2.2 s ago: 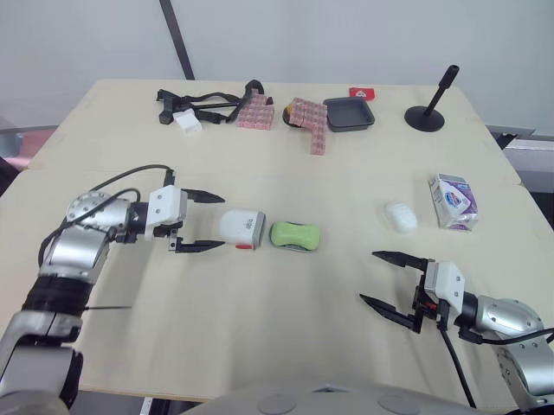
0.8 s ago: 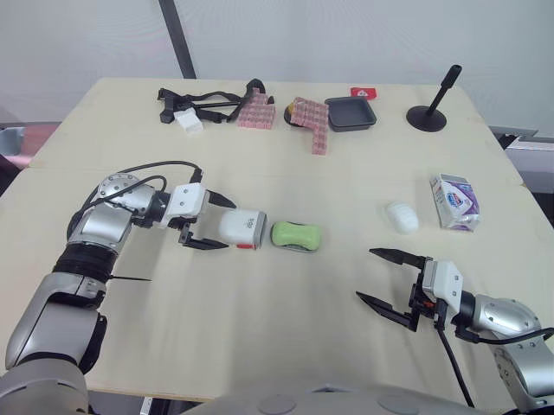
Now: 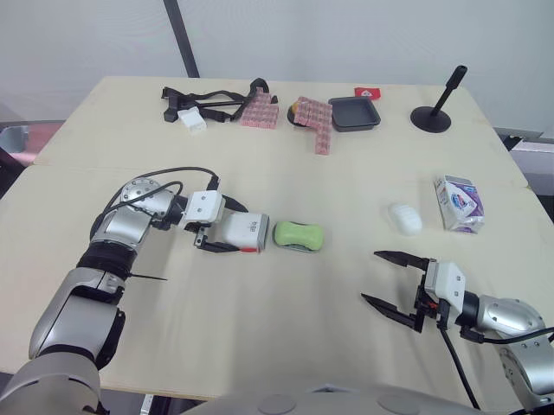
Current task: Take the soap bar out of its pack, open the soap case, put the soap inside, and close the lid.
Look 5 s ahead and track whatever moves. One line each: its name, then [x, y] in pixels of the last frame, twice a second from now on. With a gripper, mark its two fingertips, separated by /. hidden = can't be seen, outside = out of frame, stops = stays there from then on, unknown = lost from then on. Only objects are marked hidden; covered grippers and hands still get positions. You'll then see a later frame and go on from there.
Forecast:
translucent white soap case with gray rim: [244, 232] [244, 232] [245, 232] [245, 234] [243, 246] [245, 246] [247, 246] [249, 246] [256, 244] [263, 242] [269, 239]
green soap bar on gray holder: [299, 236] [299, 236] [299, 236] [299, 236] [299, 236] [299, 235] [299, 235] [299, 234] [304, 236] [310, 238] [316, 240]
left gripper: [248, 213]/[241, 250] [248, 213]/[241, 250] [249, 213]/[242, 249] [249, 216]/[242, 251] [245, 227]/[237, 264] [247, 227]/[240, 264] [249, 227]/[242, 264] [251, 227]/[245, 265] [257, 224]/[252, 263] [264, 222]/[259, 261] [270, 220]/[266, 259]
right gripper: [373, 253]/[361, 294] [373, 253]/[361, 294] [373, 252]/[362, 293] [366, 244]/[356, 286] [332, 213]/[321, 252] [320, 216]/[310, 250] [308, 219]/[300, 249] [297, 222]/[289, 248] [302, 223]/[297, 251] [307, 224]/[305, 254] [312, 225]/[313, 257]

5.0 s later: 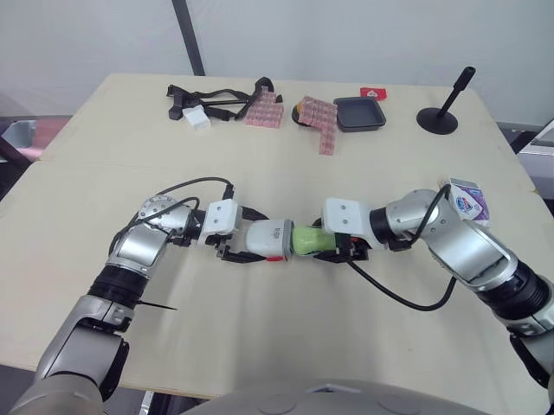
translucent white soap case with gray rim: [269, 239] [275, 239] [280, 238] [284, 236] [288, 234] [291, 233] stops
green soap bar on gray holder: [316, 240] [314, 238] [312, 236] [311, 234] [313, 232] [314, 229] [313, 230] [307, 231] [300, 231] stops
left gripper: [270, 220]/[266, 259] [275, 220]/[272, 258] [280, 219]/[278, 257] [284, 217]/[284, 255] [288, 215]/[287, 253] [292, 214]/[290, 252] stops
right gripper: [312, 225]/[313, 257] [311, 224]/[311, 255] [310, 223]/[310, 253] [309, 222]/[309, 250] [312, 219]/[312, 248] [314, 217]/[314, 248] [316, 215]/[316, 252] [325, 220]/[326, 261] [338, 231]/[339, 256] [333, 233]/[332, 238] [323, 231]/[322, 236]

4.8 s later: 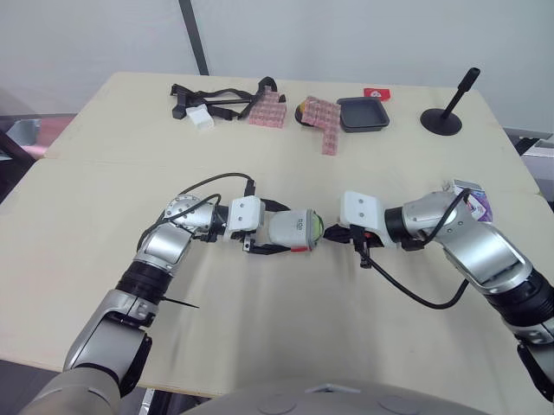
translucent white soap case with gray rim: [292, 230] [292, 228] [293, 229] [293, 230] [291, 230] [290, 230] [290, 231] [291, 231] [300, 229] [308, 227] [310, 229]
green soap bar on gray holder: [300, 228] [300, 227] [301, 228] [302, 229] [300, 229] [299, 229] [299, 230] [300, 230] [309, 227] [318, 225] [320, 228]
left gripper: [292, 210]/[291, 249] [292, 209]/[291, 247] [293, 210]/[292, 249] [293, 210]/[293, 250] [291, 211]/[291, 250] [290, 211]/[289, 250] [290, 211]/[289, 251] [291, 211]/[290, 251] [300, 207]/[299, 248] [308, 205]/[307, 247] [311, 208]/[309, 250]
right gripper: [324, 232]/[323, 237] [322, 230]/[321, 235] [326, 229]/[325, 232] [329, 228]/[328, 230] [325, 228]/[324, 231] [333, 226]/[332, 233] [347, 237]/[344, 250] [354, 252]/[345, 267] [331, 245]/[323, 249] [313, 239]/[304, 236] [310, 240]/[301, 237]

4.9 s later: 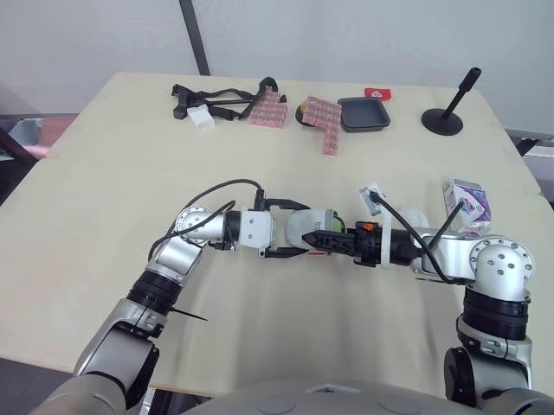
translucent white soap case with gray rim: [310, 230] [312, 227] [311, 226] [311, 225] [312, 223] [313, 224] [321, 229] [338, 234] [342, 232] [337, 228] [334, 227]
green soap bar on gray holder: [320, 228] [321, 226] [321, 224] [320, 223] [321, 221] [322, 222] [330, 227] [346, 231] [346, 230] [341, 226] [337, 225]
left gripper: [311, 208]/[309, 251] [312, 205]/[309, 247] [312, 204]/[309, 246] [312, 202]/[310, 245] [313, 201]/[311, 242] [311, 200]/[312, 244] [302, 197]/[304, 238] [303, 195]/[306, 235] [313, 197]/[318, 237] [325, 203]/[330, 243] [330, 203]/[335, 244]
right gripper: [310, 240]/[301, 237] [308, 239]/[299, 237] [311, 238]/[303, 235] [313, 237]/[306, 233] [314, 235]/[307, 231] [315, 237]/[309, 233] [326, 235]/[318, 241] [347, 228]/[341, 250] [348, 221]/[348, 247] [341, 218]/[342, 242] [337, 217]/[339, 241]

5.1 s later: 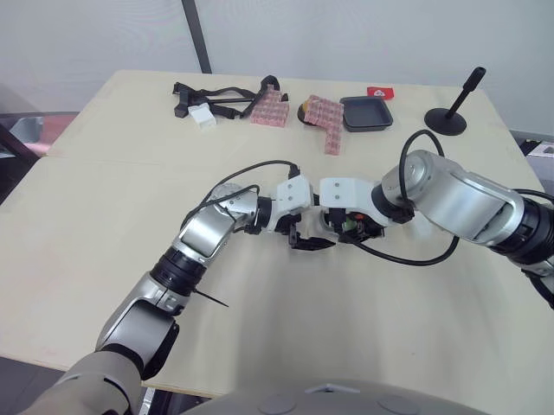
translucent white soap case with gray rim: [333, 227] [333, 227] [332, 227] [332, 227] [329, 227] [319, 232] [302, 240] [300, 247] [305, 245] [308, 244] [310, 242]
green soap bar on gray holder: [337, 225] [336, 225] [336, 226] [335, 226] [333, 226] [322, 230] [303, 238] [301, 244] [305, 243] [309, 242] [311, 240]
left gripper: [331, 203]/[336, 244] [333, 207]/[338, 242] [334, 214]/[337, 238] [334, 214]/[337, 238] [334, 214]/[338, 238] [318, 217]/[322, 243] [298, 223]/[302, 252] [296, 230]/[300, 260] [300, 229]/[304, 258] [304, 228]/[307, 257] [306, 226]/[310, 255]
right gripper: [337, 217]/[338, 241] [337, 217]/[338, 241] [337, 217]/[338, 241] [336, 216]/[337, 245] [336, 211]/[335, 251] [337, 216]/[329, 260] [352, 237]/[344, 282] [363, 242]/[352, 283] [455, 237]/[427, 266] [510, 242]/[477, 259] [486, 218]/[457, 231]

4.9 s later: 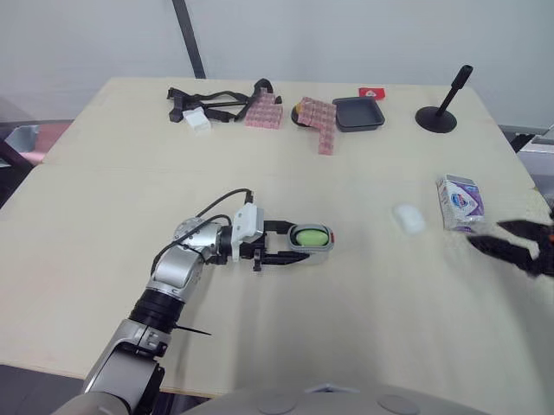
translucent white soap case with gray rim: [310, 243] [312, 239] [314, 238] [316, 239] [317, 239] [319, 239] stops
green soap bar on gray holder: [311, 240] [313, 237] [315, 235] [317, 237] [318, 237] [320, 236] [321, 236] [321, 236] hidden hidden hidden
translucent white soap case lid: [409, 219] [420, 224] [421, 226] [422, 226] [421, 225] [414, 220] [390, 205] [366, 215] [340, 223] [326, 227] [322, 228]
left gripper: [306, 227]/[310, 255] [307, 224]/[313, 252] [310, 222]/[315, 250] [312, 225]/[317, 252] [312, 225]/[318, 251] [314, 224]/[320, 251] stops
right gripper: [496, 223]/[467, 237] [447, 195]/[416, 209] [426, 210]/[415, 218] [417, 216]/[406, 225] [418, 218]/[407, 229] [417, 212]/[406, 226] [398, 193]/[389, 218] [370, 199]/[370, 229] [343, 206]/[344, 235] [328, 210]/[331, 239] [324, 212]/[326, 240]

